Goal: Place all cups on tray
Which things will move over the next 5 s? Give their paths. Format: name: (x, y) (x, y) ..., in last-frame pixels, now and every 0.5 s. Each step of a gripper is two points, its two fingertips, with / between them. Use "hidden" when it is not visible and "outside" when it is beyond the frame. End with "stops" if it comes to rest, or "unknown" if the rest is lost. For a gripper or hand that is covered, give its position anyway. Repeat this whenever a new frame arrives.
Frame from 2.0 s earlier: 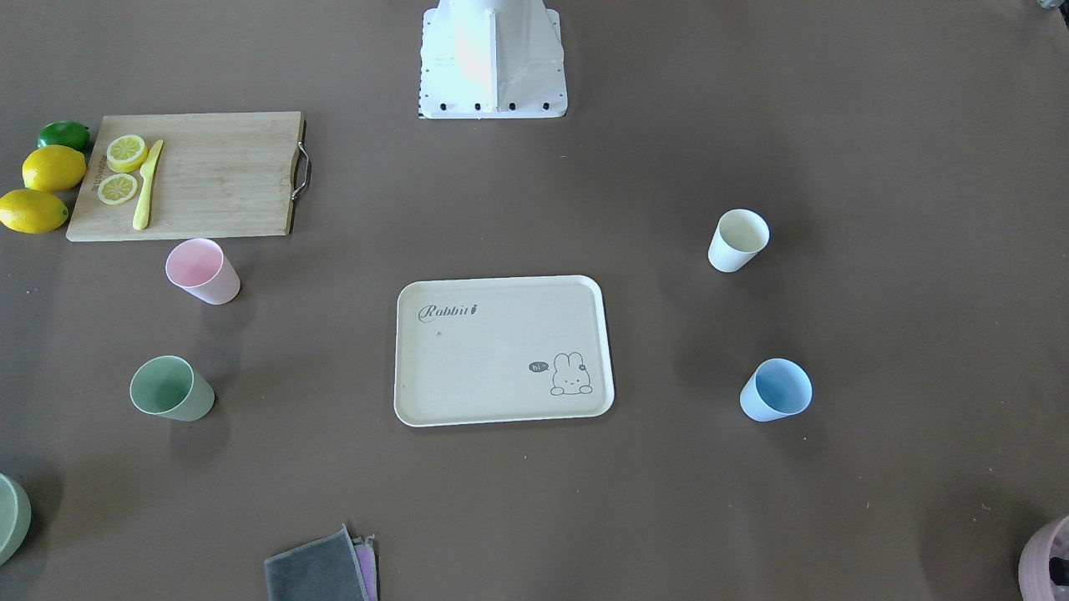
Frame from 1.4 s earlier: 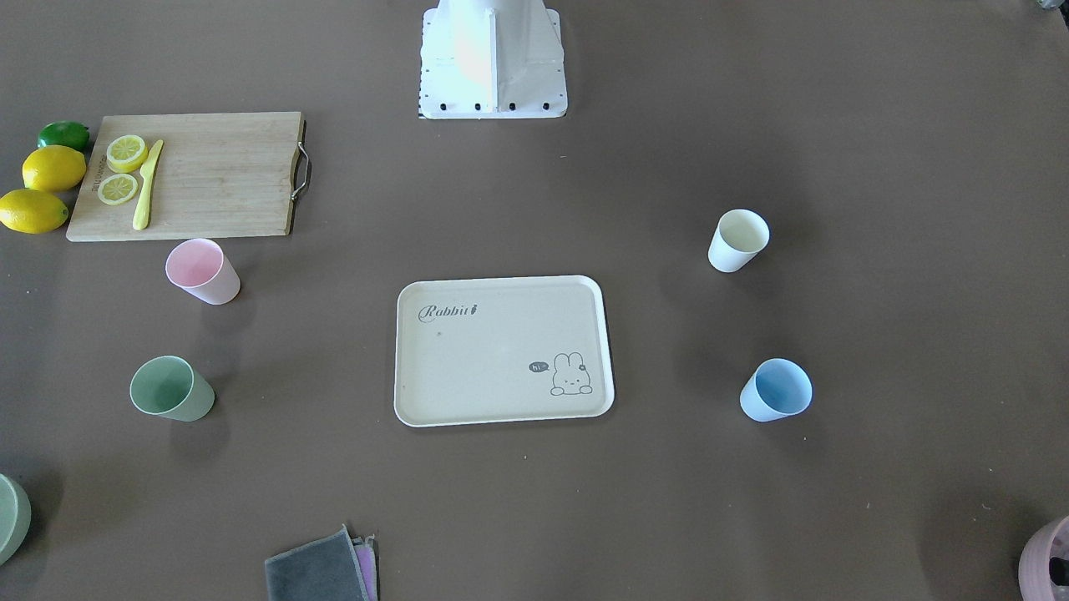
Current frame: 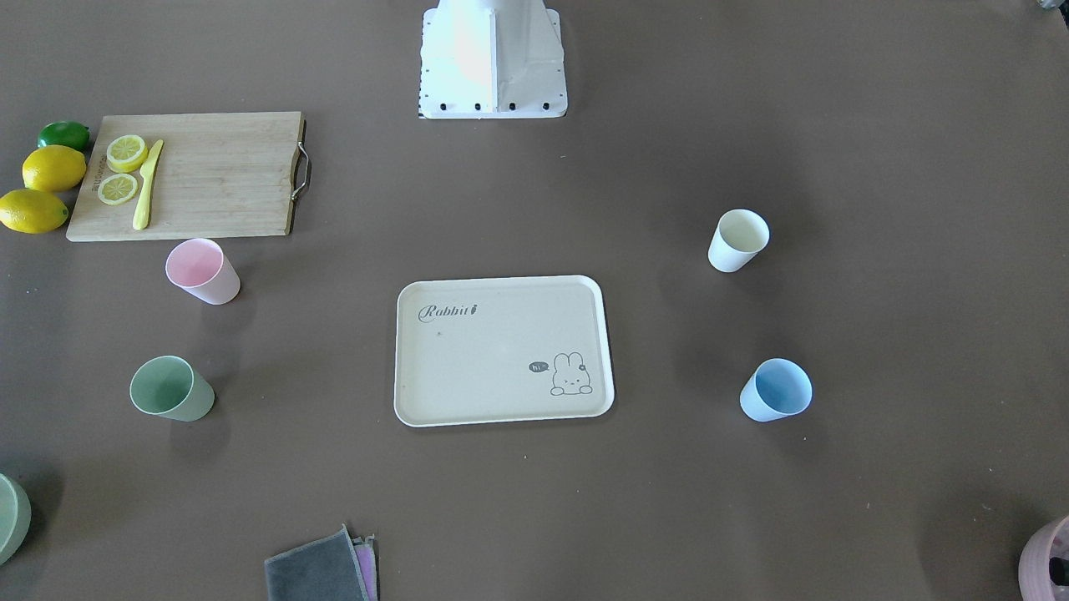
pink cup: (202, 270) (202, 270) (202, 270) (202, 270) (204, 271) (259, 281) (315, 291) (375, 296) (406, 297) (418, 296) (420, 297)
cream cup: (738, 240) (738, 240) (738, 240) (738, 240) (738, 240) (738, 240) (738, 240) (738, 240) (736, 240) (732, 239) (681, 267)
robot's left gripper: outside outside/(1055, 246) (1043, 253)/(971, 241) (997, 252)/(929, 244) (979, 251)/(912, 245) (905, 238)/(845, 233) (846, 233)/(795, 225) (797, 235)/(751, 227) (775, 247)/(739, 241) (759, 248)/(743, 245) (715, 255)/(714, 254)
robot's right gripper: outside outside (114, 264)/(52, 293) (187, 264)/(135, 285) (193, 268)/(175, 275) (206, 275)/(204, 276) (282, 296)/(280, 296) (364, 303)/(362, 304) (387, 300)/(385, 300) (399, 297)/(397, 297) (410, 307)/(380, 312)

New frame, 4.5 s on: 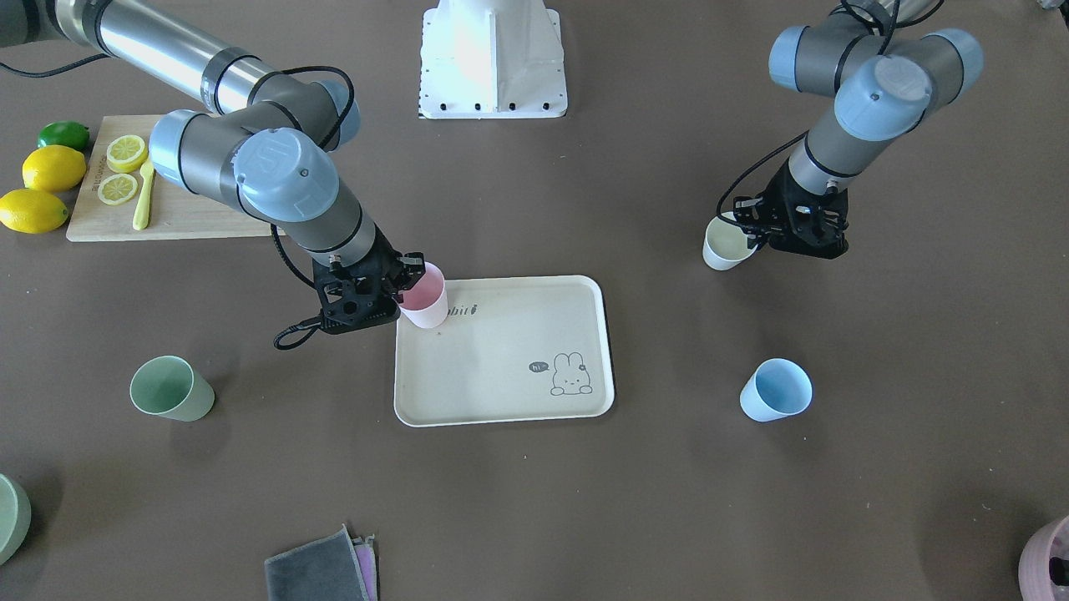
green cup: (170, 387) (170, 387) (170, 387) (170, 387) (170, 387) (170, 387) (174, 387) (246, 385) (318, 384) (380, 382) (408, 379)
cream cup: (732, 239) (678, 269) (624, 300) (580, 327) stops
blue cup: (775, 389) (775, 389) (775, 389) (775, 389) (775, 389) (775, 389) (775, 389) (775, 389) (775, 389) (762, 388) (703, 383)
robot's left gripper: (756, 248)/(744, 245) (711, 256)/(709, 256) (631, 302)/(629, 302) (603, 334)/(600, 334) (625, 342)/(573, 336) (638, 346)/(575, 339) (775, 392)/(707, 378) (859, 403)/(792, 392) (844, 397)/(784, 387) (810, 388)/(774, 382) (752, 391)/(750, 391)
robot's right gripper: (399, 297)/(397, 298) (408, 309)/(376, 313) (288, 337)/(220, 353) (169, 358)/(99, 375) (153, 375)/(84, 388) (158, 384)/(90, 395) (161, 384)/(122, 389) (166, 393)/(164, 393) (279, 398)/(277, 398) (364, 385)/(361, 385) (394, 379)/(392, 379)

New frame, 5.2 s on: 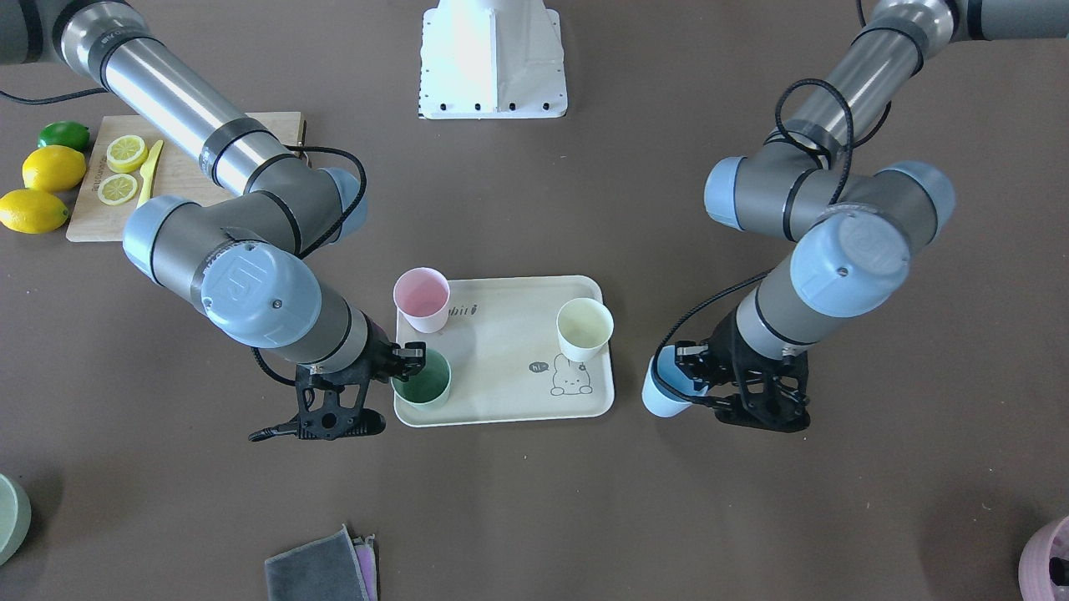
blue cup: (675, 381) (621, 380) (583, 379) stops
robot's left gripper: (701, 386)/(699, 385) (619, 377)/(617, 376) (608, 384)/(601, 383) (721, 405)/(659, 394) (966, 407)/(893, 389) outside/(1003, 343) outside/(1061, 313) outside outside/(1067, 287) outside/(1066, 280) outside/(1061, 263)
robot's right gripper: (402, 375)/(392, 376) (388, 381)/(328, 386) (342, 390)/(275, 396) (242, 411)/(173, 421) (55, 427)/outside outside outside outside outside outside outside

